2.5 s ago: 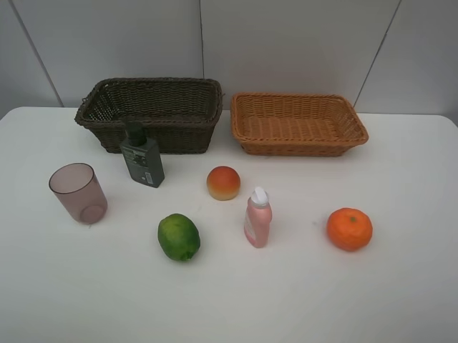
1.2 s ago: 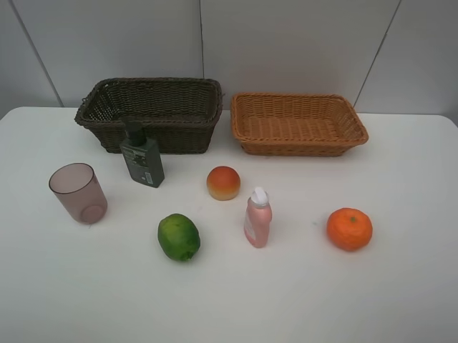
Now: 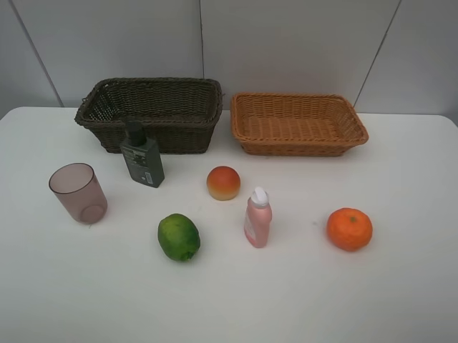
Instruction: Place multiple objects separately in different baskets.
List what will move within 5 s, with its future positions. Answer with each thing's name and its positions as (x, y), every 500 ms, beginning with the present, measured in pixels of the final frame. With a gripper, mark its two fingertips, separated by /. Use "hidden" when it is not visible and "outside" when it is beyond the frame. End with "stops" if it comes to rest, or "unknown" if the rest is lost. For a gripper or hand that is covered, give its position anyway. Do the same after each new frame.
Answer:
orange fruit: (349, 229) (349, 229) (349, 229) (349, 229) (349, 229) (349, 229) (350, 229) (351, 229) (351, 226) (353, 222) (356, 165)
black robot gripper: outside (405, 154)/(451, 146) (367, 181)/(418, 170) (334, 215)/(388, 201) (327, 229)/(377, 213) (330, 238)/(377, 220) (328, 246)/(374, 226) (329, 247)/(372, 228) (330, 244)/(373, 225) (331, 239)/(375, 220) (330, 181)/(380, 163)

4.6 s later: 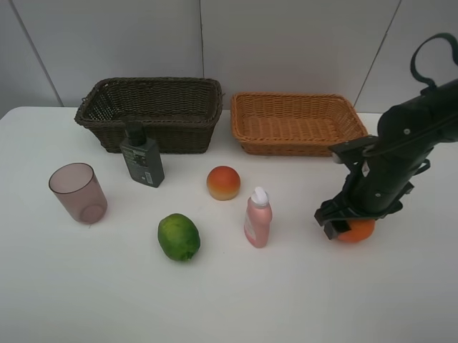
orange fruit: (353, 221) (357, 151) (341, 64) (329, 85) (317, 106) (308, 111) (289, 112) (285, 114) (278, 114) stops
black robot gripper: (331, 238)/(375, 219) (330, 167)/(382, 149) (313, 76)/(366, 60) (305, 96)/(350, 84) (297, 115)/(334, 109) (295, 119)/(331, 113) (292, 119)/(326, 114) (293, 120)/(328, 112) (304, 95)/(344, 86) (332, 58)/(380, 48) (354, 126)/(405, 115)

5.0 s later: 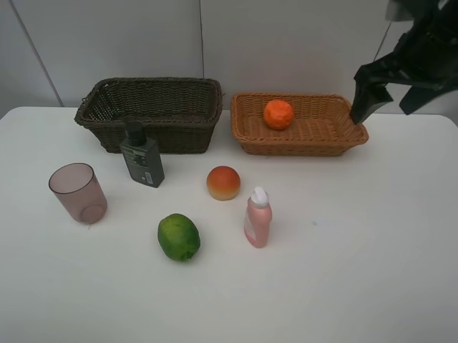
black robot gripper: (356, 123)/(406, 113) (313, 140)/(364, 124) (240, 136)/(288, 113) (210, 149)/(251, 125) (207, 176)/(243, 151) (202, 187)/(238, 162) (203, 193)/(238, 168) (205, 199)/(239, 174) (207, 201)/(240, 176) (210, 197)/(235, 177) (210, 196)/(234, 177)

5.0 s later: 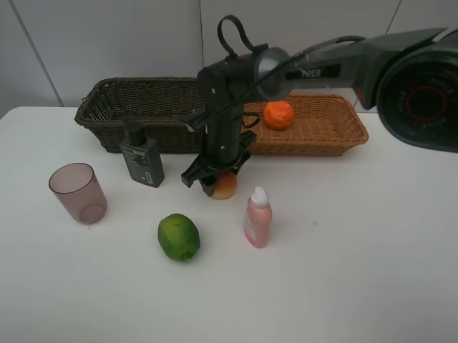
round golden bun: (223, 182) (225, 172) (234, 146) (270, 122) (318, 102) (330, 100) (318, 113) (312, 116) (311, 113) stops
black robot gripper: (210, 196)/(234, 177) (212, 186)/(238, 165) (218, 160)/(247, 139) (253, 134)/(283, 116) (303, 110)/(331, 97) (315, 107)/(343, 97) (303, 120)/(335, 110) (297, 121)/(337, 112) (298, 116)/(340, 107) (290, 122)/(335, 106) (269, 148)/(317, 124)

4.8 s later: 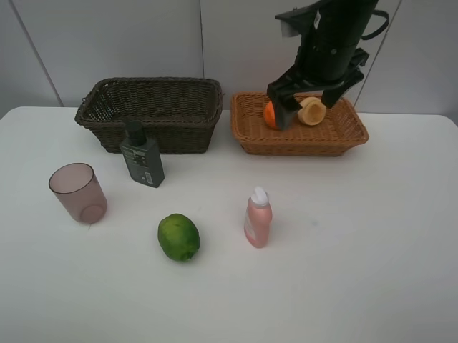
pink bottle with white cap: (258, 218) (258, 218) (258, 218) (258, 218) (258, 218) (259, 218) (259, 218) (259, 218) (256, 189) (236, 137) (194, 68)
black robot gripper: (282, 129)/(328, 107) (252, 174)/(303, 147) (235, 206)/(286, 179) (235, 222)/(283, 196) (237, 229)/(278, 206) (243, 233)/(273, 214) (250, 229)/(268, 216) (250, 229)/(268, 216) (245, 200)/(264, 186) (223, 147)/(244, 134) (180, 76)/(200, 66)

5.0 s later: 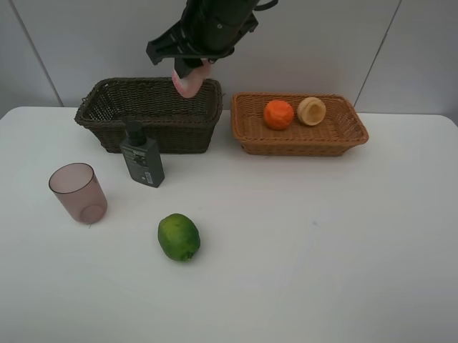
pink bottle with white cap: (195, 69) (187, 63) (192, 92) (192, 105) (192, 117) (192, 121) stops
black robot gripper: (180, 78)/(201, 67) (174, 70)/(194, 63) (179, 99)/(198, 93) (176, 105)/(201, 99) (173, 112)/(203, 105) (174, 90)/(203, 80) (205, 76)/(231, 70) (264, 86)/(288, 89) (324, 106)/(356, 109) (421, 121)/(457, 126) outside

